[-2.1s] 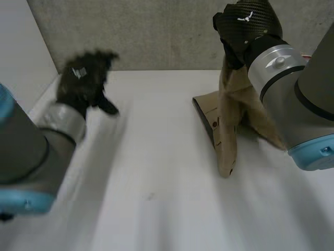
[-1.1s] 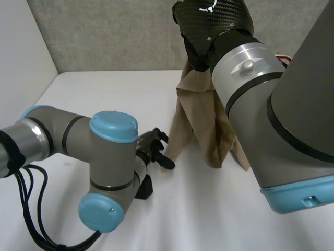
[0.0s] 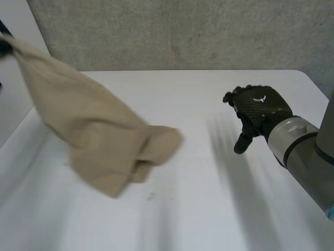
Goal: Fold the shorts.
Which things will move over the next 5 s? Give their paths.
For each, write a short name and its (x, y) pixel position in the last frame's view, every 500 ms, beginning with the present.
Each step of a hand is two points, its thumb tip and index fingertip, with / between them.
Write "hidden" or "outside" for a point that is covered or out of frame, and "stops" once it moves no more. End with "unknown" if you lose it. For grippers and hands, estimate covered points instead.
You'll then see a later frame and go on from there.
tan shorts: (99, 125) (123, 78) (161, 119) (192, 151) (189, 147) (165, 138) (165, 123) stops
left robot hand: (9, 48)/(10, 37) (205, 93)/(220, 75) (165, 125)/(178, 96) (133, 153)/(142, 120) (129, 166)/(134, 155) (112, 103)/(114, 92) (116, 87)/(116, 75) (105, 126)/(109, 103) (94, 166)/(101, 131) (91, 173)/(99, 140) (96, 164)/(101, 143)
right robot hand: (238, 151)/(225, 100) (246, 159)/(236, 111) (257, 178)/(241, 129) (264, 191)/(244, 147) (253, 183)/(244, 166) (277, 105)/(269, 91) (233, 69)/(228, 54) (225, 111)/(218, 92) (218, 153)/(208, 130) (215, 150)/(210, 140) (218, 145)/(213, 135)

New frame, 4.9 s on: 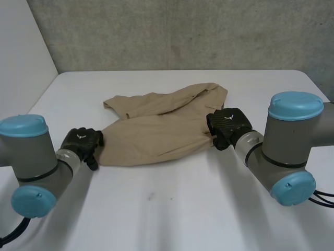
tan shorts: (164, 126) (165, 124) (163, 131) (180, 159) (179, 160) (171, 115) (161, 59) (160, 69) (176, 122) (144, 65) (176, 146)
left robot hand: (95, 168)/(101, 145) (98, 150)/(101, 138) (95, 107)/(94, 98) (112, 150)/(112, 141) (114, 149)/(114, 140) (113, 142)/(113, 133) outside outside (89, 72)/(86, 60) (59, 26)/(54, 11) (99, 184)/(98, 173)
right robot hand: (217, 145)/(213, 135) (220, 145)/(216, 135) (248, 115)/(242, 106) (250, 161)/(241, 146) (251, 177)/(237, 149) (255, 100)/(248, 85) (275, 24)/(269, 7) (296, 18)/(290, 3) (257, 82)/(250, 66) (253, 56)/(246, 38) (256, 166)/(243, 148)

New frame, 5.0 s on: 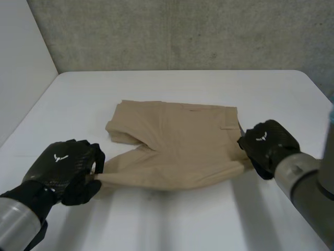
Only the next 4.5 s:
tan shorts: (176, 146) (185, 161) (189, 146) (187, 127) (192, 140) (196, 140) (203, 143) (206, 151) (191, 153) (192, 154)
left robot hand: (99, 184)/(98, 173) (98, 173)/(97, 161) (123, 126)/(125, 116) (136, 101)/(143, 79) (140, 123)/(153, 81) (134, 150)/(148, 102) (128, 169)/(141, 117) (121, 159)/(133, 105) (141, 156)/(150, 108) (169, 167)/(174, 129)
right robot hand: (256, 166)/(243, 148) (282, 176)/(266, 161) (257, 139)/(248, 125) (246, 108)/(241, 86) (253, 121)/(243, 90) (265, 139)/(259, 118) (278, 146)/(273, 132) (242, 137)/(225, 109) (194, 159)/(172, 118) (217, 168)/(205, 132)

